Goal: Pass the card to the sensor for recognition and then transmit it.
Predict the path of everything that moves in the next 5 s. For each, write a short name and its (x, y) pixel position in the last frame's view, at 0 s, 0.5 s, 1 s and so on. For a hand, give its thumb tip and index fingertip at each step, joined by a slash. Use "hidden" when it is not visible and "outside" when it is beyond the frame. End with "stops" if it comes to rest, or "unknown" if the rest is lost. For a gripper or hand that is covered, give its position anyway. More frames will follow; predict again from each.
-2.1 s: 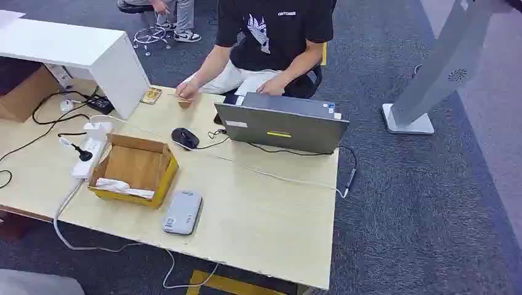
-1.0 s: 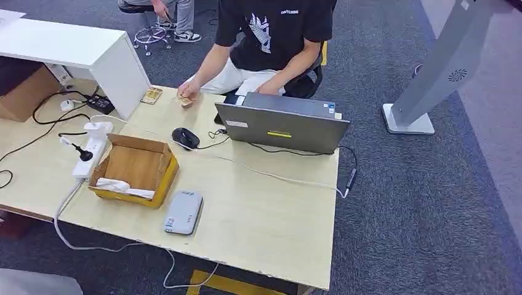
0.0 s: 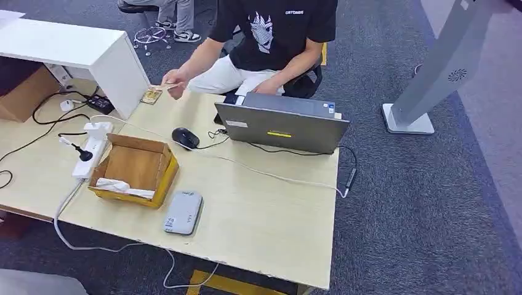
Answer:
gold patterned card: (166, 87) (157, 86) (153, 87) (156, 91) (161, 104) (170, 135) (177, 155) (175, 152) (172, 156) (171, 175) (169, 190)
grey robot hand: outside outside outside (17, 154)/(2, 151) (111, 146)/(77, 88) (171, 157)/(164, 102) (175, 162)/(175, 118) (178, 155)/(178, 143) (176, 160)/(176, 149) (176, 180)/(177, 169) (176, 195)/(179, 184)
human hand on the left: (169, 83)/(162, 85) (160, 81)/(154, 83) (155, 82)/(150, 83) (156, 86)/(151, 86) (161, 96)/(155, 98) (173, 125)/(165, 125) (182, 145)/(173, 143) (184, 139)/(175, 137) (193, 120)/(183, 124) (186, 104)/(179, 106) (185, 104)/(177, 106)
human hand on the right: (253, 91)/(257, 98) (255, 91)/(258, 98) (257, 90)/(260, 98) (258, 90)/(261, 98) (259, 90)/(262, 98) (260, 90)/(263, 98) stops

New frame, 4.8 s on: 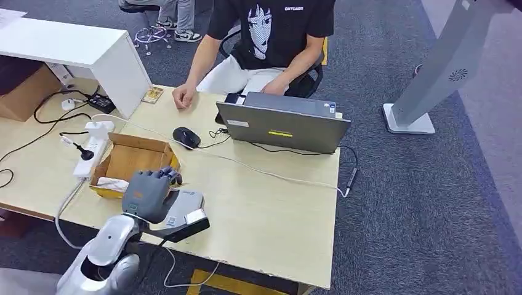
gold patterned card: (168, 186) (170, 196) (172, 203) (177, 209) (181, 215) (183, 213) (175, 184) (168, 154) (158, 128) (167, 116) (190, 112)
grey robot hand: (176, 191)/(179, 179) (176, 200)/(179, 191) (179, 206)/(181, 196) (182, 212)/(185, 203) (186, 218)/(189, 209) (187, 217)/(190, 208) (181, 187)/(184, 178) (171, 160)/(174, 149) (158, 134)/(160, 121) (153, 126)/(151, 98) (154, 130)/(146, 78)
human hand on the left: (185, 104)/(178, 106) (184, 104)/(177, 106) (180, 102)/(175, 104) (180, 102)/(175, 104) (180, 101)/(175, 104) (179, 101)/(175, 103) (179, 101)/(175, 103) (173, 111)/(162, 117) (161, 114)/(151, 114) (169, 109)/(162, 106) (191, 106)/(184, 105)

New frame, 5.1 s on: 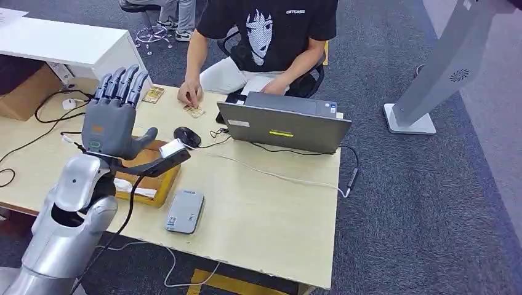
grey robot hand: (154, 130)/(145, 74) (152, 136)/(147, 80) (150, 142)/(149, 86) (139, 195)/(147, 143) (129, 204)/(135, 152) (119, 211)/(123, 159) (115, 212)/(116, 160) (110, 214)/(110, 162) (110, 210)/(109, 159) (116, 207)/(116, 157) (135, 206)/(137, 162)

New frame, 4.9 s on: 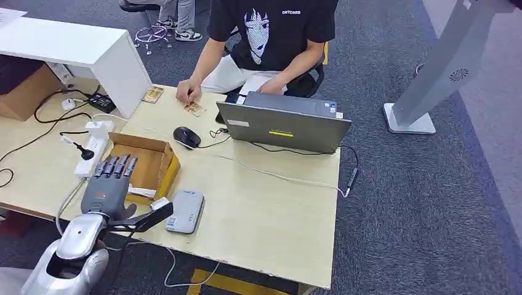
gold patterned card: hidden hidden hidden hidden hidden (142, 195) (142, 195) (131, 158) (117, 122) (106, 88) (114, 84)
grey robot hand: (133, 206)/(135, 158) (142, 208)/(147, 176) (140, 206)/(145, 174) (138, 208)/(142, 170) (138, 200)/(139, 187) (140, 199)/(139, 188) (140, 199)/(139, 188) (127, 162)/(127, 150) (112, 127)/(113, 113) (101, 93)/(101, 81) (113, 90)/(112, 78)
human hand on the left: (192, 101)/(188, 104) (179, 94)/(171, 96) (170, 130)/(154, 138) (168, 140)/(151, 146) (168, 141)/(152, 147) (176, 108)/(166, 108) (164, 103)/(158, 103) (163, 102)/(157, 103) (151, 97)/(146, 105) (112, 76)/(111, 87) (119, 78)/(115, 85)

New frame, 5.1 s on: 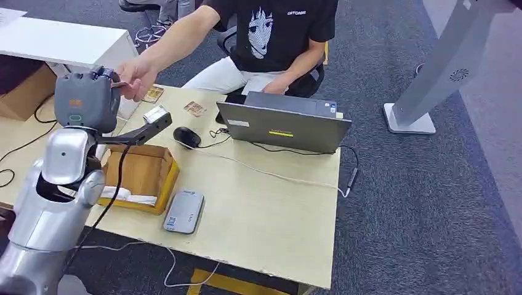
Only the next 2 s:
gold patterned card: (117, 85) (169, 98) (192, 104) (195, 106) (197, 107)
grey robot hand: (117, 91)/(116, 79) (131, 108)/(122, 62) (132, 131)/(116, 70) (126, 158)/(102, 97) (121, 179)/(91, 118)
human hand on the left: (122, 80)/(118, 86) (168, 93)/(165, 98) (189, 99)/(185, 104) (193, 101)/(187, 106) (197, 102)/(189, 107)

